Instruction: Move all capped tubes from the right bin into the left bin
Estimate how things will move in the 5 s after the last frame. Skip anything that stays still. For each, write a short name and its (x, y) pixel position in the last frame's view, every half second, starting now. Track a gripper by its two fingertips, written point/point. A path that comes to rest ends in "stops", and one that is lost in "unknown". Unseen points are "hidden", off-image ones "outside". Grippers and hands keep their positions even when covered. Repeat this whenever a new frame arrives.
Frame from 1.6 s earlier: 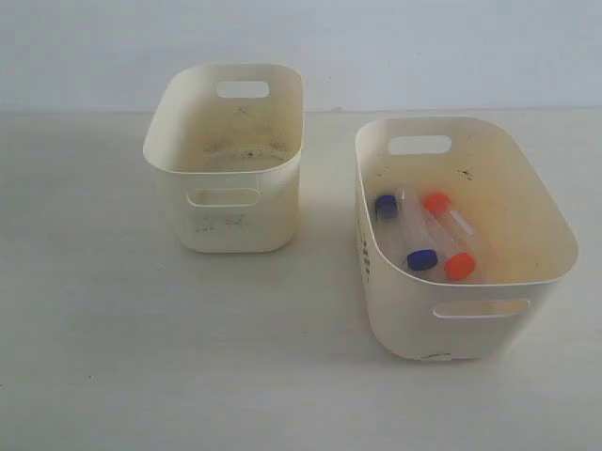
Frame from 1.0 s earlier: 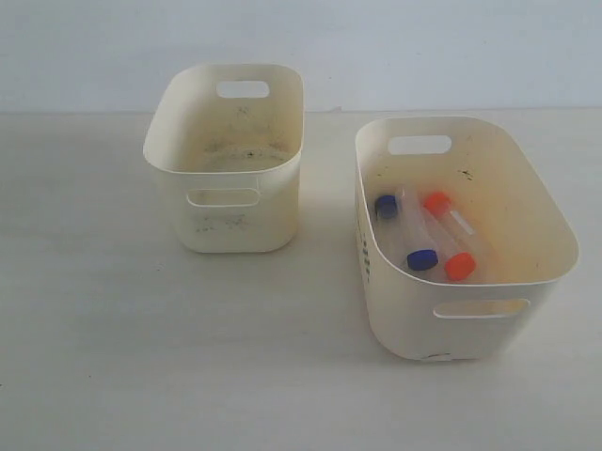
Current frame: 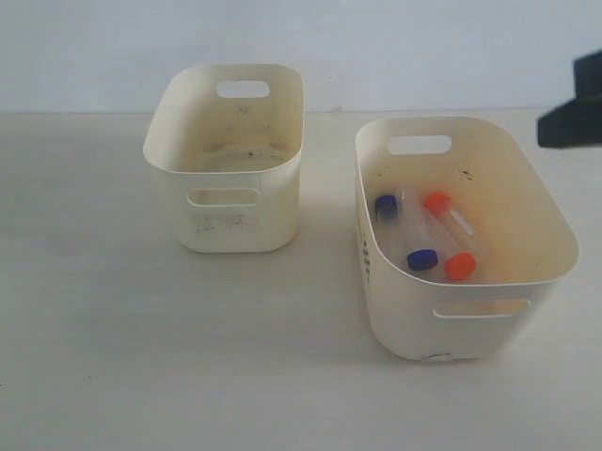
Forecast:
blue-capped clear tube: (415, 228) (415, 228) (415, 228) (414, 229) (411, 232) (409, 233) (414, 232) (425, 231) (411, 232) (400, 232) (399, 232)
blue-capped clear tube: (392, 236) (392, 236) (392, 236) (391, 237) (387, 239) (384, 242) (390, 242) (392, 241) (386, 243) stops
orange-capped clear tube: (442, 243) (442, 243) (442, 243) (442, 243) (441, 243) (437, 242) (447, 242) (453, 242) (448, 241) (432, 241) (430, 241)
orange-capped clear tube: (458, 227) (458, 227) (458, 227) (460, 229) (464, 235) (466, 235) (475, 236) (478, 236) (472, 235) (466, 234) (465, 234)
robot's right gripper: (544, 119)/(546, 120) (397, 149)/(445, 153) (389, 201)/(446, 205) (386, 209)/(433, 213) (391, 224)/(420, 226) (411, 215)/(411, 215) (413, 213)/(449, 211) (418, 215)/(452, 213) (403, 214)/(444, 215) (384, 211)/(425, 214) (382, 200)/(423, 204)

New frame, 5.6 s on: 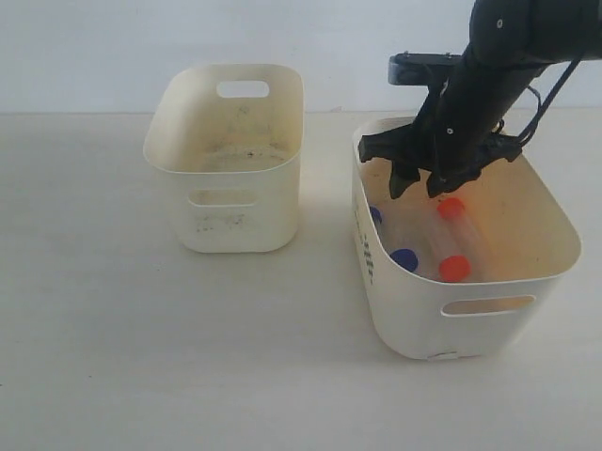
cream bin with checker marking: (462, 235) (466, 235) (472, 234) (472, 234) (473, 234) (474, 234) (474, 234) (472, 234) (464, 234) stops
blue-capped clear tube: (401, 231) (404, 231) (415, 230) (422, 230) (421, 231) (424, 232) (423, 232) (421, 231) (412, 232) (407, 232) (402, 233)
orange-capped clear tube: (465, 234) (468, 234) (475, 234) (476, 237) (477, 240) (480, 240) (478, 238) (473, 233) (469, 231) stops
robot's right gripper: (391, 190)/(427, 189) (414, 191)/(442, 187) (421, 225)/(450, 221) (413, 227)/(455, 222) (411, 247)/(461, 240) (411, 247)/(461, 240) (410, 243)/(460, 239) (431, 208)/(433, 208) (394, 212)/(431, 212) (397, 229)/(433, 229) (389, 222)/(426, 224)

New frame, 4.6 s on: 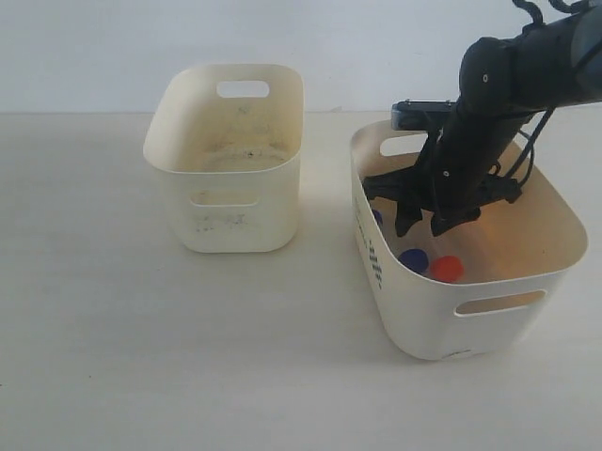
cream bin with checker marking: (464, 235) (458, 235) (455, 235) (458, 234) (461, 233) (459, 218) (419, 180) (412, 172) (427, 167) (436, 169) (439, 173)
blue-capped clear tube: (406, 232) (401, 233) (410, 232) (416, 235) (421, 225) (426, 164) (428, 146) (431, 167) (450, 193) (447, 168) (407, 105)
blue-capped clear tube: (386, 244) (381, 245) (378, 245) hidden hidden hidden (357, 196) hidden (373, 195) (375, 196) (378, 198)
orange-capped clear tube: (435, 241) (440, 241) (446, 242) (448, 244) (449, 244) (439, 232) hidden hidden hidden hidden hidden
orange-capped clear tube: (469, 232) (464, 232) (461, 232) hidden hidden (462, 218) hidden (404, 184) (420, 200) (431, 212) (438, 219)
robot's right gripper: (396, 229)/(433, 229) (384, 219)/(421, 223) (382, 243)/(434, 245) (400, 256)/(431, 255) (403, 247)/(430, 246) (401, 169)/(430, 170) (401, 128)/(432, 130) (406, 182)/(436, 182) (443, 236)/(476, 234) (425, 199)/(456, 199) (394, 89)/(424, 92)

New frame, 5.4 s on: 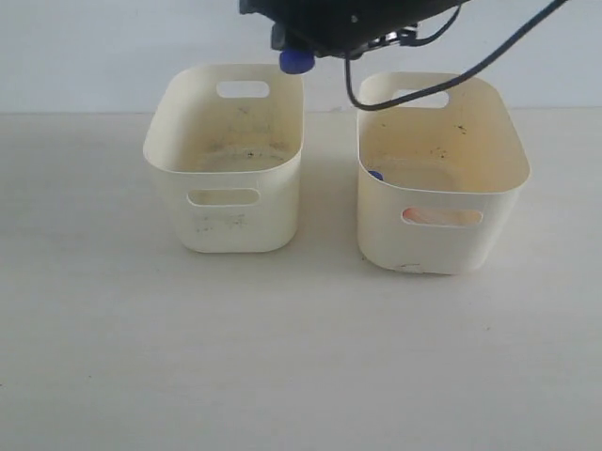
blue-capped clear tube: (301, 43) (257, 108) (238, 175) (225, 175) (217, 175) (213, 175) stops
orange-capped clear tube: (438, 219) (438, 219) (438, 219) (438, 219) (438, 219) (438, 219) (438, 219) (436, 210) (416, 155) (309, 58) (256, 95)
robot's right gripper: (262, 37)/(294, 44) (212, 82)/(273, 91) (386, 43)/(423, 46) (397, 141)/(431, 140) (402, 174)/(453, 162) (400, 200)/(449, 187) (397, 213)/(444, 200) (409, 223)/(435, 215) (411, 167)/(436, 161) (260, 14)/(291, 21) (225, 74)/(255, 78)

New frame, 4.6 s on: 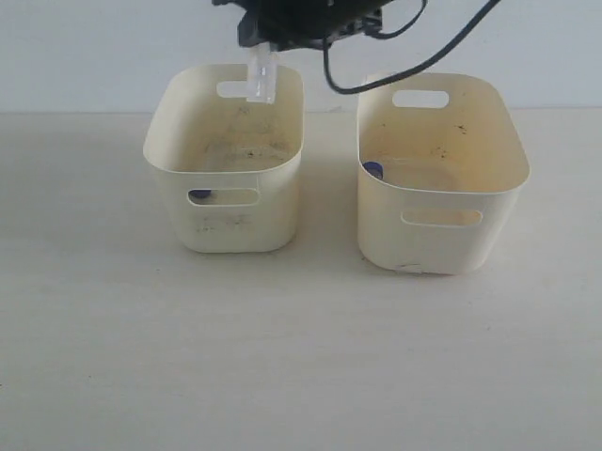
orange-capped clear tube: (262, 66) (255, 102) (255, 112) (240, 158) (254, 174) (271, 176) stops
robot's right gripper: (226, 39)/(257, 44) (226, 79)/(255, 83) (224, 88)/(256, 91) (228, 88)/(260, 90) (360, 38)/(360, 38) (368, 131)/(407, 131) (360, 168)/(399, 174) (368, 170)/(409, 183) (359, 188)/(409, 203) (359, 183)/(409, 198) (359, 179)/(409, 195)

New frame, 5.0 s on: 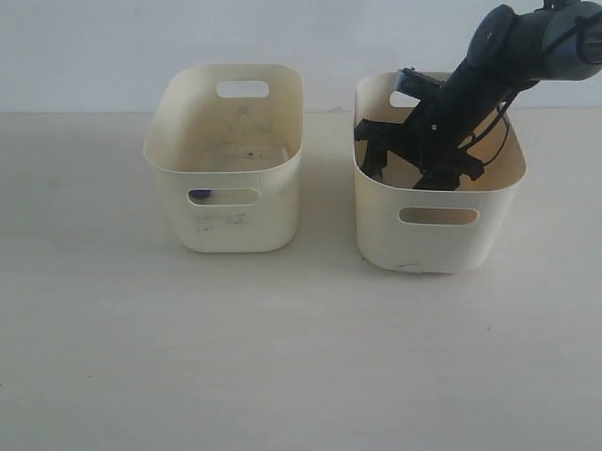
cream bin with checker marking: (436, 172) (434, 172) (433, 171) (433, 172) (433, 172) (429, 172) (425, 171) (420, 170) (416, 169) (419, 170) (421, 171)
blue-capped clear tube: (378, 194) (377, 194) (376, 194) (375, 194) (375, 194) (372, 194) (369, 194) (365, 195) stops
robot's right gripper: (359, 179)/(409, 195) (359, 192)/(409, 207) (370, 196)/(384, 201) (383, 207)/(383, 207) (355, 179)/(408, 197) (346, 176)/(401, 193) (344, 185)/(398, 202) (351, 194)/(400, 208) (353, 198)/(382, 208) (375, 208)/(375, 208) (365, 165)/(366, 165)

